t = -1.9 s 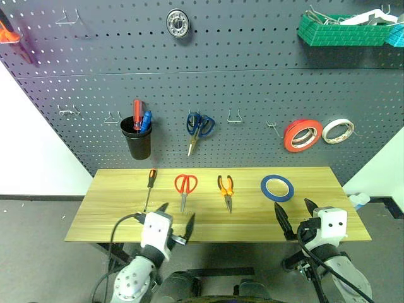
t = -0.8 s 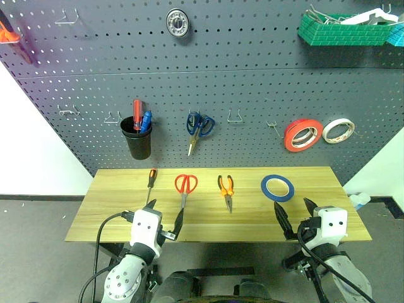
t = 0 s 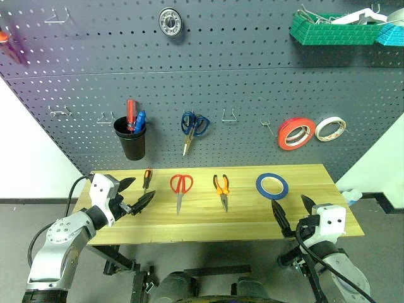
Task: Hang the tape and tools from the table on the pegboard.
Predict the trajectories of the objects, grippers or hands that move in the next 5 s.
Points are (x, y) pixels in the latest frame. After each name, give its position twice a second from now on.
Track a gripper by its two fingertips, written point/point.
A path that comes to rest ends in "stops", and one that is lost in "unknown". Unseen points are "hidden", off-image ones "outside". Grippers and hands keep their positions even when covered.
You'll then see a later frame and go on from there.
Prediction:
blue tape roll: (272, 186) (272, 186) (262, 182) (260, 179) (261, 173) (261, 167) (262, 163) (263, 160) stops
orange and black pliers: (222, 191) (222, 191) (214, 189) (213, 186) (212, 181) (211, 175) (211, 171) (211, 168) stops
red-handled scissors: (181, 190) (181, 190) (173, 191) (171, 189) (169, 183) (168, 179) (166, 174) (165, 171) stops
left gripper: (136, 178)/(155, 191) (148, 177)/(161, 194) (152, 171)/(162, 189) (156, 169)/(166, 188) (157, 171)/(167, 190) (158, 171)/(168, 191) (159, 175)/(170, 195) (160, 178)/(172, 198) (160, 177)/(171, 197) stops
right gripper: (272, 199)/(301, 194) (271, 197)/(300, 192) (254, 185)/(281, 176) (247, 167)/(268, 162) (247, 171)/(266, 164) (253, 178)/(268, 168) (249, 180)/(264, 169) (247, 181)/(262, 169) (247, 178)/(260, 166) (247, 175)/(258, 164) (250, 172)/(258, 164)

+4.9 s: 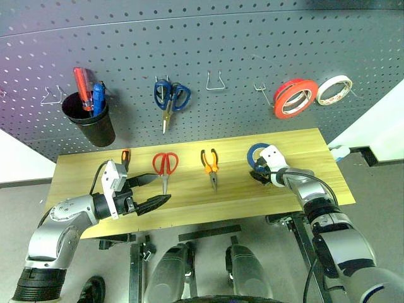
blue tape roll: (263, 157) (267, 159) (271, 162) (287, 159) (286, 141) (278, 126) (262, 119) (251, 122) (253, 122) (254, 121) (256, 117)
orange and black pliers: (211, 167) (211, 167) (212, 167) (211, 168) (210, 174) (209, 179) (210, 181) (210, 181) (211, 181) (212, 181) (212, 178)
red-handled scissors: (165, 170) (165, 170) (166, 170) (166, 170) (166, 177) (167, 182) (167, 184) (168, 184) (169, 183) (169, 183) (169, 180)
left gripper: (159, 175)/(171, 196) (156, 172)/(168, 195) (154, 170)/(166, 194) (152, 161)/(165, 186) (153, 157)/(166, 182) (153, 154)/(166, 179) (152, 156)/(165, 180) (151, 158)/(166, 181) (148, 160)/(163, 182) (141, 164)/(156, 185) (128, 169)/(146, 190)
right gripper: (249, 172)/(257, 163) (254, 172)/(260, 165) (259, 172)/(264, 167) (274, 166)/(278, 164) (271, 150)/(276, 148) (263, 136)/(268, 134) (248, 131)/(254, 128) (238, 133)/(247, 129) (232, 147)/(249, 141) (223, 162)/(242, 154) (210, 168)/(226, 160)

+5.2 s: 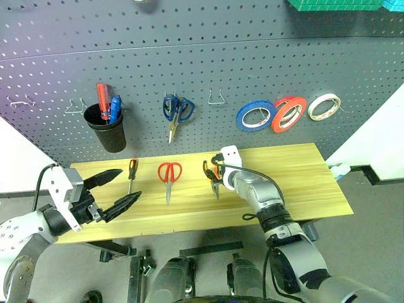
left gripper: (122, 170)/(141, 191) (110, 182)/(132, 203) (104, 197)/(128, 217) (106, 191)/(129, 212) (106, 190)/(130, 211) (107, 189)/(130, 210) (109, 189)/(131, 210) (109, 188)/(132, 209) (110, 188)/(133, 208) stops
right gripper: (205, 170)/(220, 162) (201, 172)/(219, 166) (201, 173)/(220, 168) (201, 175)/(220, 171) (201, 174)/(220, 171) (201, 175)/(220, 172) (202, 176)/(220, 174) (205, 177)/(218, 175) (205, 177)/(217, 175) (201, 178)/(218, 175) (204, 177)/(216, 175)

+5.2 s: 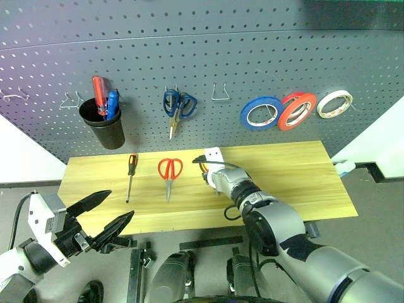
blue tape roll: (262, 114) (262, 114) (262, 114) (262, 114) (260, 117) (257, 119) (254, 121) stops
orange and black pliers: (211, 175) (210, 174) (210, 183) (214, 173) (222, 151) (222, 127) (216, 101) (210, 76) (210, 72) (213, 70) (215, 69)
red-handled scissors: (170, 175) (170, 175) (170, 175) (170, 175) (169, 177) (169, 180) stops
left gripper: (112, 191)/(134, 211) (113, 187)/(135, 207) (118, 180)/(139, 200) (122, 174)/(142, 193) (125, 166)/(142, 186) (126, 160)/(143, 179) (126, 156)/(143, 174) (126, 152)/(144, 170) (126, 154)/(145, 172) (126, 156)/(146, 174) (126, 160)/(146, 178)
right gripper: (206, 177)/(215, 175) (206, 176)/(215, 174) (206, 186)/(215, 183) (211, 178)/(220, 174) (218, 158)/(228, 152) (216, 135)/(228, 129) (209, 109)/(222, 104) (202, 83)/(216, 79) (201, 78)/(216, 75) (205, 76)/(220, 73) (206, 73)/(222, 71)

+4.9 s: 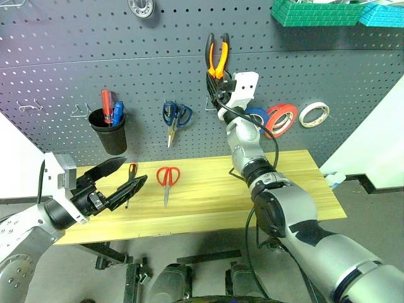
blue tape roll: (252, 122) (256, 119) (258, 117) (257, 117) (255, 117) (257, 116) (259, 111) (260, 108) (260, 108) (260, 109) (256, 112)
orange and black pliers: (216, 69) (212, 68) (215, 67) (215, 67) (213, 61) (216, 64) (217, 76) (217, 85) (218, 86) (218, 86) (216, 90)
red-handled scissors: (167, 182) (169, 180) (169, 178) (169, 178) (169, 178) (169, 177) (168, 174) stops
left gripper: (127, 158)/(147, 175) (121, 168)/(140, 186) (120, 174)/(138, 193) (119, 172)/(137, 191) (122, 171)/(140, 191) (123, 171)/(141, 190) (122, 174)/(141, 194) (125, 175)/(143, 195) (126, 171)/(144, 190) (132, 165)/(148, 184) (142, 157)/(158, 176)
right gripper: (207, 73)/(223, 71) (203, 74)/(219, 71) (205, 72)/(222, 69) (205, 71)/(222, 69) (203, 66)/(220, 64) (207, 70)/(224, 66) (206, 82)/(226, 78) (199, 85)/(230, 78) (204, 67)/(234, 57) (213, 53)/(247, 42) (226, 80)/(257, 68)

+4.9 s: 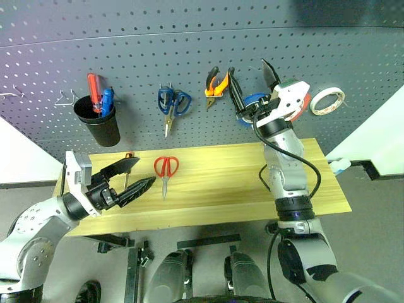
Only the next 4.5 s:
blue tape roll: (257, 110) (252, 118) (250, 121) (250, 123) (249, 123) (248, 124) (248, 123) (247, 122) stops
orange and black pliers: (217, 88) (214, 97) (214, 101) (214, 102) (213, 103) (213, 103) (212, 103) (211, 103) (209, 101) (209, 100)
red-handled scissors: (166, 173) (165, 179) (166, 182) (167, 183) (167, 183) (166, 183) (166, 183) (165, 183) stops
left gripper: (140, 158)/(156, 177) (150, 153)/(165, 171) (147, 159)/(165, 170) (149, 168)/(169, 175) (152, 176)/(175, 179) (153, 181)/(175, 184) (153, 183)/(175, 186) (153, 186)/(175, 188) (156, 186)/(170, 188) (159, 188)/(164, 189)
right gripper: (229, 70)/(262, 59) (214, 122)/(236, 106) (234, 164)/(245, 141) (256, 184)/(262, 158) (263, 205)/(268, 179) (268, 218)/(274, 193) (276, 224)/(280, 199) (283, 230)/(287, 205) (281, 224)/(285, 199) (279, 217)/(284, 192)

